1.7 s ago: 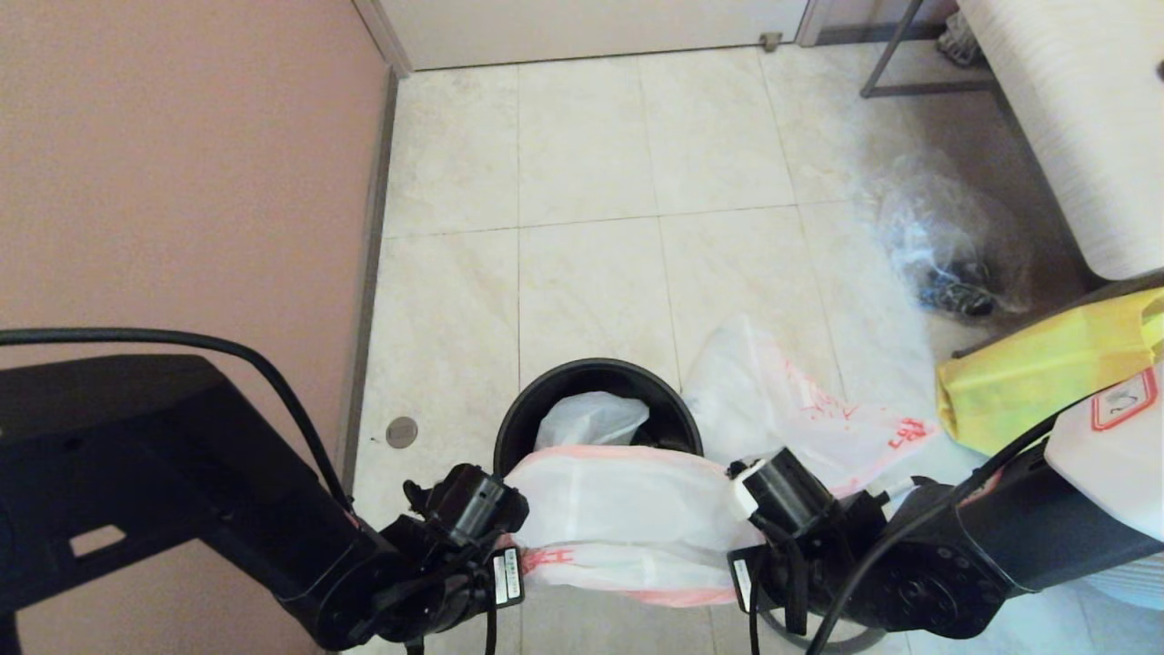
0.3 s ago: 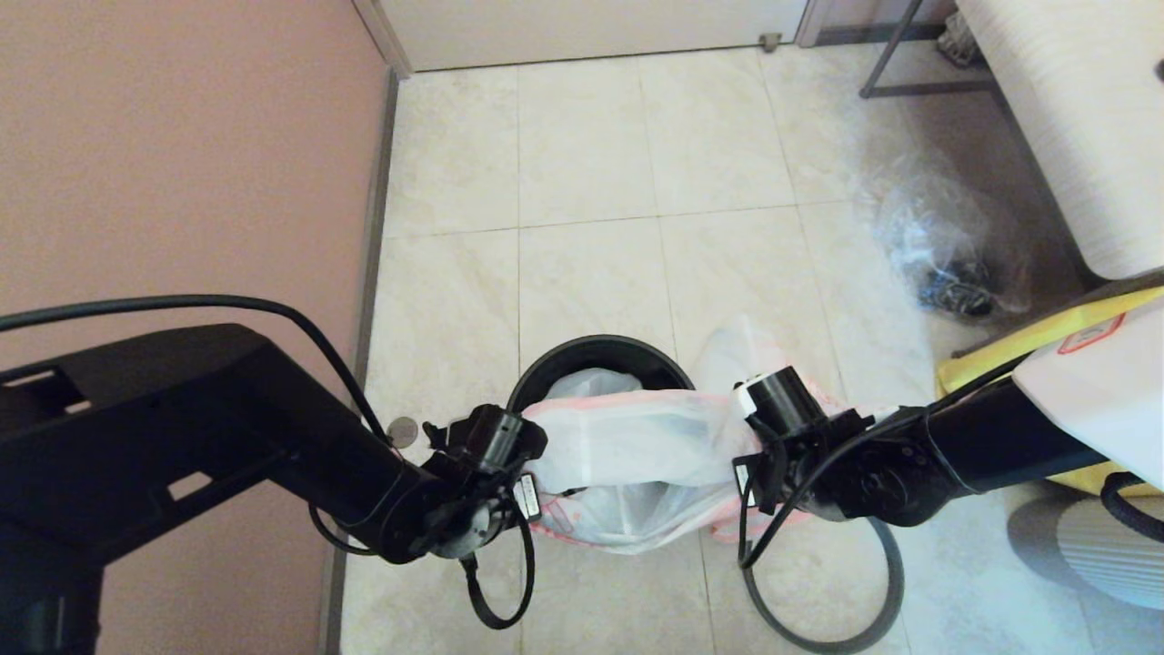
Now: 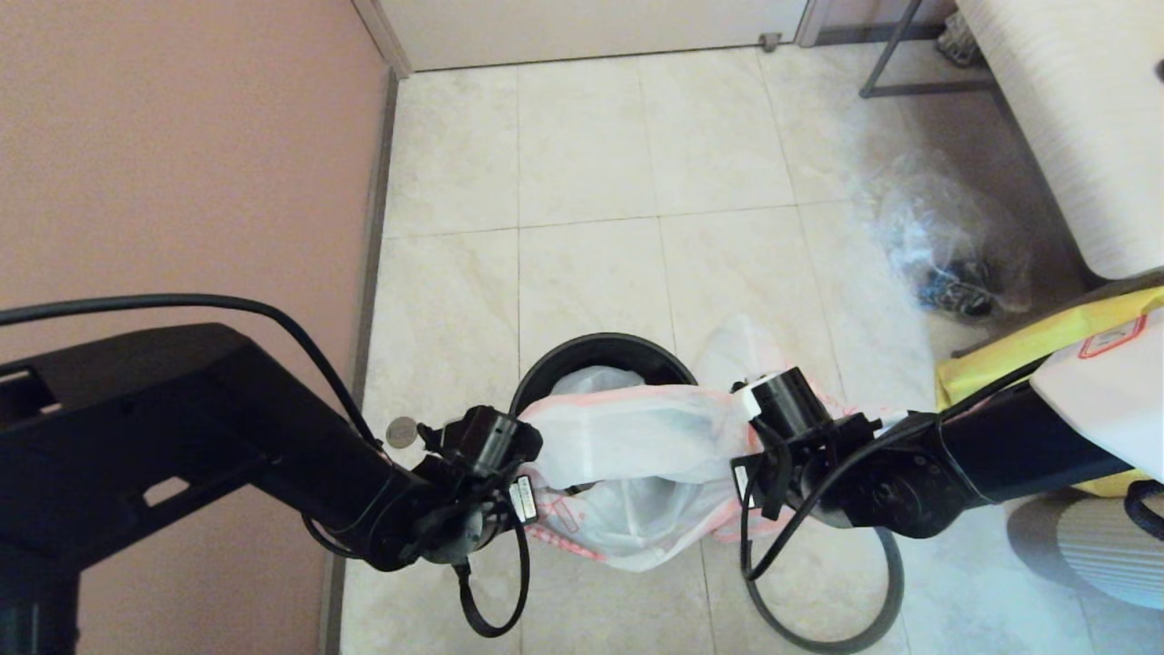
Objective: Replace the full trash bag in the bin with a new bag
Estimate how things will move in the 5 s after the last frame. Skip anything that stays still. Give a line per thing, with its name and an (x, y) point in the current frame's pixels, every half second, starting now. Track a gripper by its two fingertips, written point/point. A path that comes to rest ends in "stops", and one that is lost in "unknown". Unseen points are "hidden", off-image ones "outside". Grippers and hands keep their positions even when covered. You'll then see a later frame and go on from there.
robot's left gripper: (484, 511)/(518, 501) (446, 543)/(514, 526) (436, 552)/(519, 533) (482, 534)/(567, 515) (512, 536)/(594, 508) (534, 500)/(581, 479) (552, 486)/(560, 482) (537, 473)/(545, 469) (524, 472)/(532, 467) stops
robot's right gripper: (745, 468)/(792, 459) (744, 495)/(816, 475) (726, 508)/(808, 482) (718, 498)/(798, 476) (715, 490)/(796, 468) (719, 485)/(802, 463) (713, 491)/(797, 467) (723, 524)/(811, 490) (716, 487)/(762, 463) (697, 451)/(698, 451) (714, 500)/(715, 499)

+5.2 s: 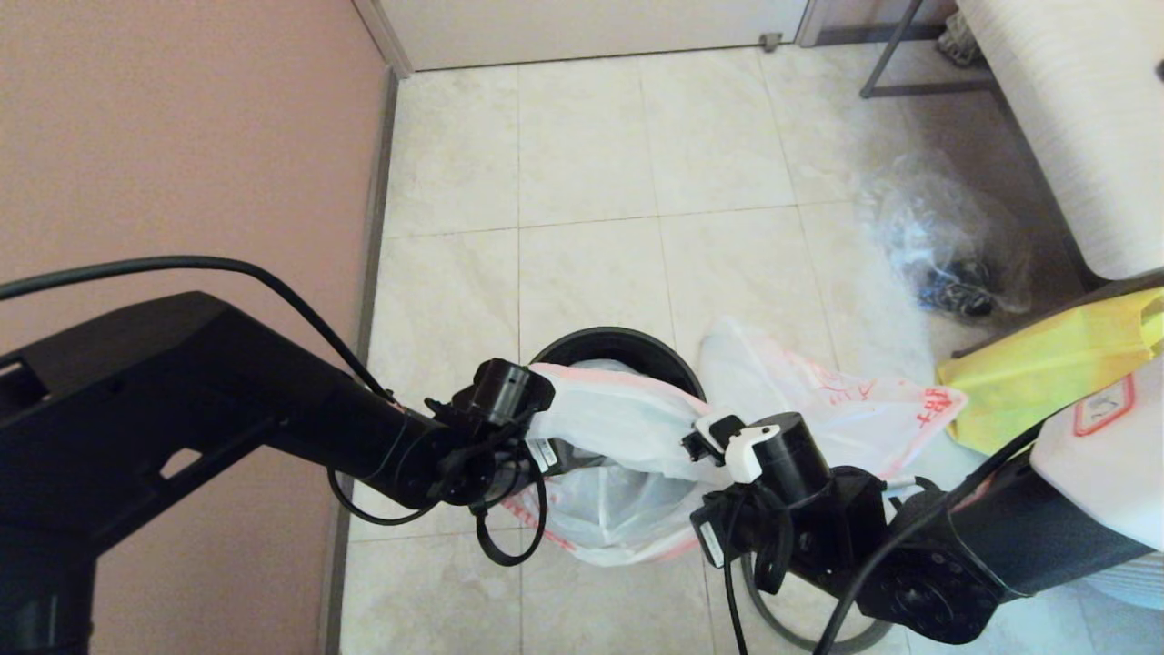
white trash bag with red drawstring: (618, 460) (618, 454) (626, 450) (634, 456) (641, 463) (642, 466) (644, 470) (646, 468) (641, 460) (642, 463) (647, 471)
black round trash bin: (611, 426) (613, 427) (611, 429) (620, 442) (630, 457) (634, 462) (638, 463) (643, 459) (641, 452) (638, 459) (641, 465)
robot's left gripper: (526, 471)/(534, 467) (528, 472)/(535, 467) (533, 484)/(541, 480) (543, 498)/(552, 494) (554, 507)/(563, 503) (563, 515)/(571, 512) (574, 530)/(585, 527) (576, 535)/(588, 532) (569, 525)/(581, 521) (562, 516)/(573, 513) (555, 507)/(564, 504)
robot's right gripper: (712, 495)/(713, 494) (723, 469)/(724, 468) (735, 419)/(736, 418) (723, 384)/(724, 384) (715, 367)/(716, 367) (698, 353)/(699, 353) (669, 343)/(670, 343) (666, 330)/(668, 330) (688, 318)/(690, 318) (708, 335)/(710, 335) (744, 380)/(745, 381)

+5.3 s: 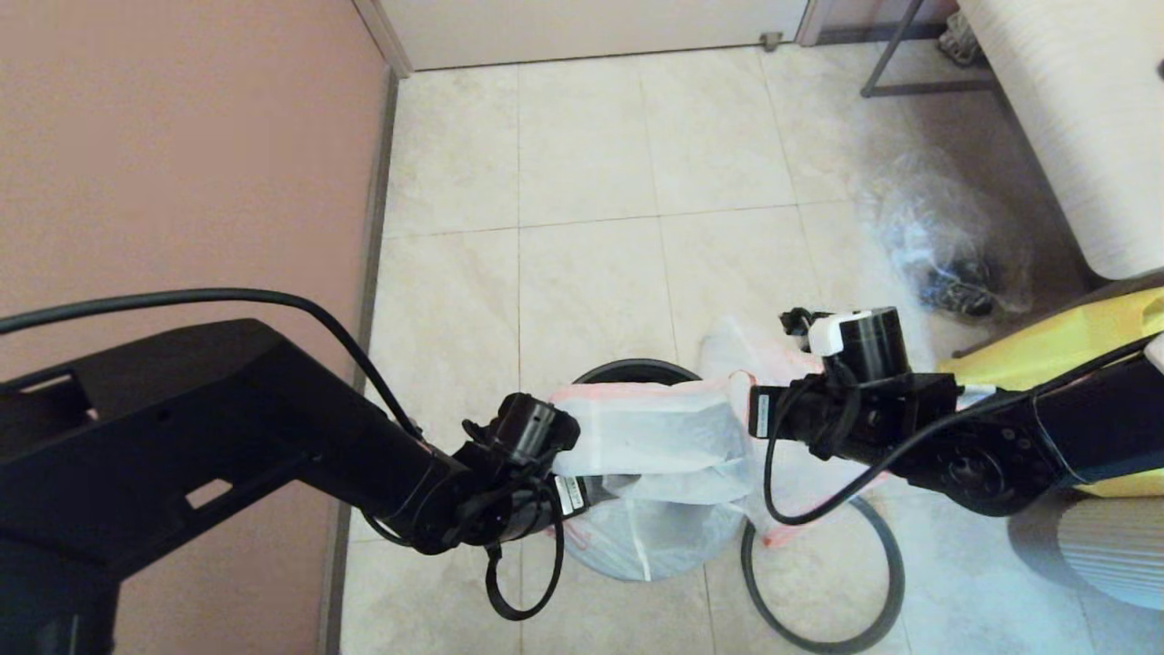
white trash bag with red drawstring: (651, 475) (650, 474) (651, 478) (649, 474) (649, 473) (649, 477) (640, 469) (616, 441) (593, 420) (596, 423) (606, 433)
black round trash bin: (644, 468) (645, 467) (647, 472) (645, 469) (644, 466) (645, 471) (636, 464) (612, 435) (591, 415) (594, 419) (602, 428)
robot's left gripper: (554, 504)/(563, 502) (554, 505)/(563, 502) (556, 505)/(564, 503) (553, 503)/(562, 500) (553, 500)/(561, 497) (554, 500)/(563, 498) (552, 501)/(561, 499) (532, 468)/(540, 464) (516, 453)/(523, 449) (516, 454)/(524, 450) (524, 464)/(531, 460)
robot's right gripper: (760, 399)/(761, 399) (781, 430)/(782, 429) (936, 370)/(938, 370) outside outside outside outside outside outside outside (1050, 344)/(1052, 343)

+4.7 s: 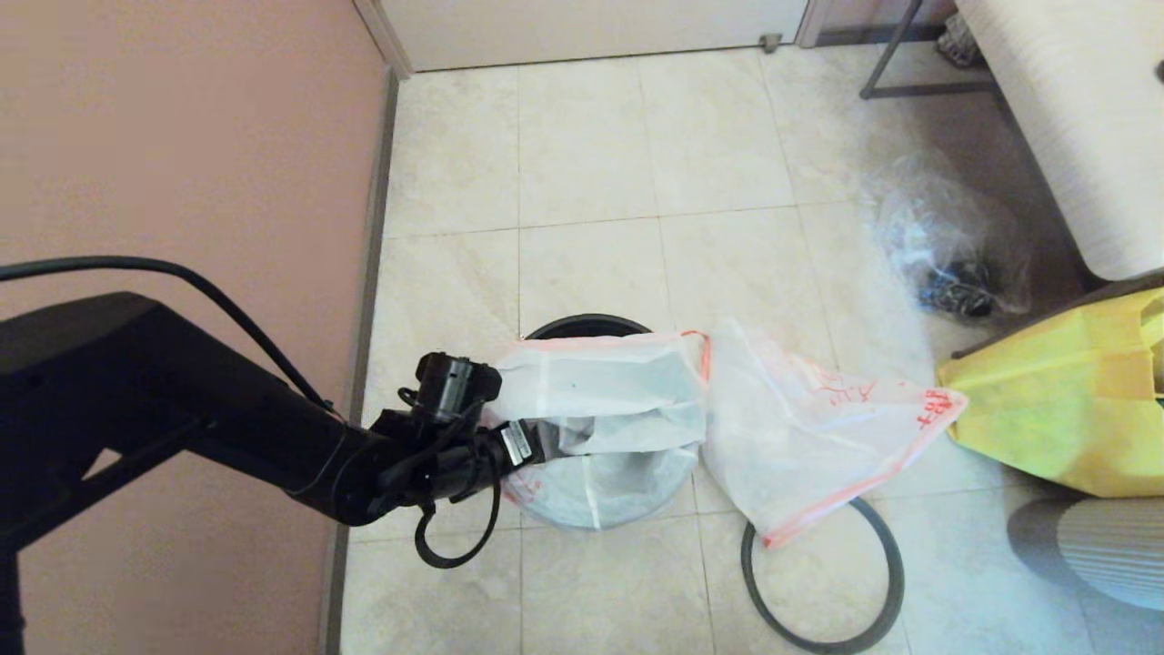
white trash bag with red drawstring: (597, 424) (608, 440) (614, 453) (620, 458) (626, 463) (631, 468) stops
black round trash bin: (595, 420) (604, 433) (610, 446) (615, 450) (620, 453) (626, 456) stops
robot's left gripper: (519, 458)/(527, 454) (525, 468)/(533, 464) (535, 484)/(543, 480) (541, 489)/(549, 485) stops
robot's right gripper: outside (908, 321)/(910, 321) (660, 360)/(662, 359) (603, 391)/(630, 387) (582, 398)/(642, 391) (589, 396)/(660, 396) (598, 406)/(672, 421) (630, 424)/(673, 432) (650, 409)/(652, 410) (650, 364)/(652, 363) (651, 420)/(678, 388)

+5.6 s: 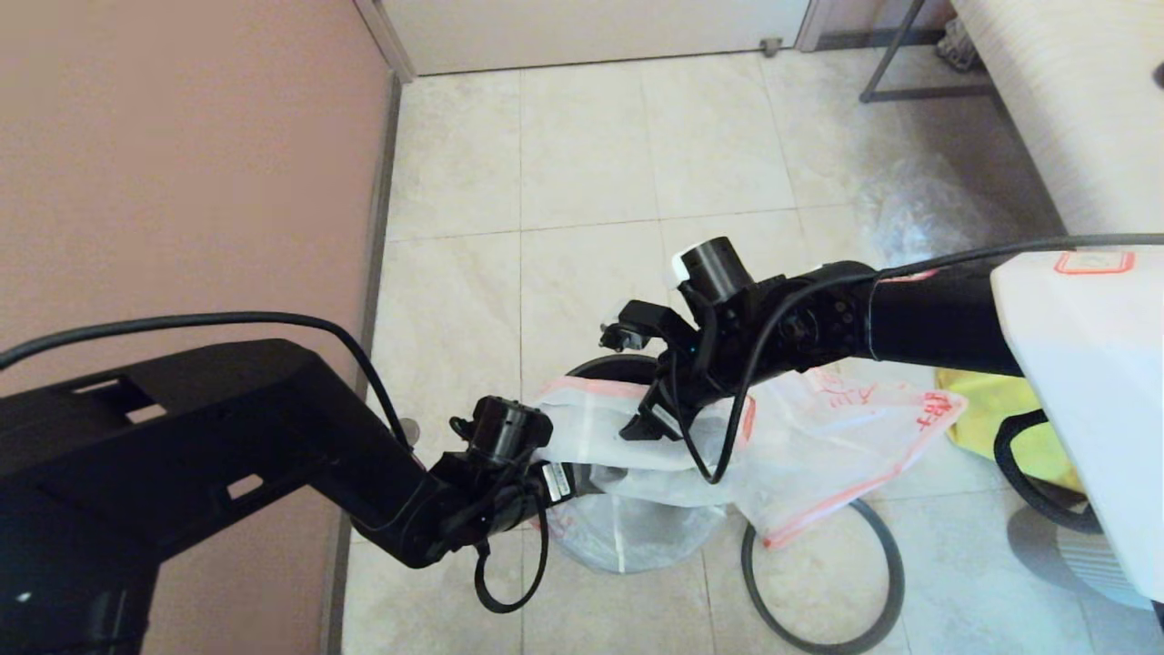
robot's right gripper: (623, 428)/(658, 374) (629, 443)/(666, 385) (641, 424)/(657, 400) (653, 378)/(654, 377) (668, 331)/(669, 330) (647, 360)/(663, 344) (634, 408)/(666, 368) (626, 459)/(663, 407) (610, 428)/(651, 378) (621, 447)/(653, 405) (639, 415)/(640, 414)

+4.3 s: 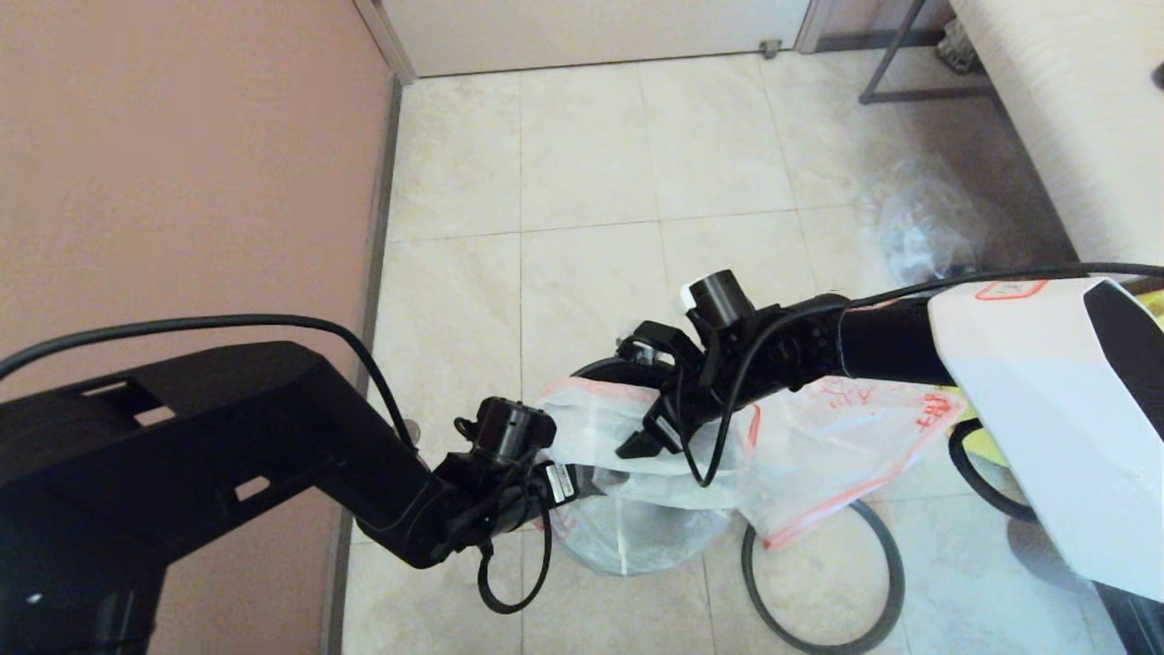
white trash bag with red drawstring: (640, 473) (640, 472) (640, 460) (640, 448) (644, 455) (648, 480) (646, 496) (631, 464) (612, 425) (611, 435) (620, 444)
black round trash bin: (635, 466) (635, 466) (636, 463) (637, 459) (639, 467) (643, 487) (640, 501) (627, 470) (616, 429) (611, 437) (620, 448)
robot's left gripper: (548, 501)/(556, 498) (549, 501)/(556, 498) (549, 501)/(556, 498) (550, 503)/(558, 501) (550, 497)/(557, 495) (548, 495)/(556, 493) (538, 475)/(548, 472) (527, 459)/(540, 454) (526, 451)/(534, 448) (526, 456)/(534, 453) (534, 468)/(542, 465)
robot's right gripper: (619, 449)/(658, 398) (627, 436)/(647, 411) (641, 378)/(642, 377) (636, 330)/(637, 329) (668, 342)/(668, 341) (665, 382)/(691, 365) (682, 431)/(719, 400) (677, 405)/(715, 383) (694, 402)/(727, 398) (691, 383)/(722, 385) (700, 375)/(702, 375)

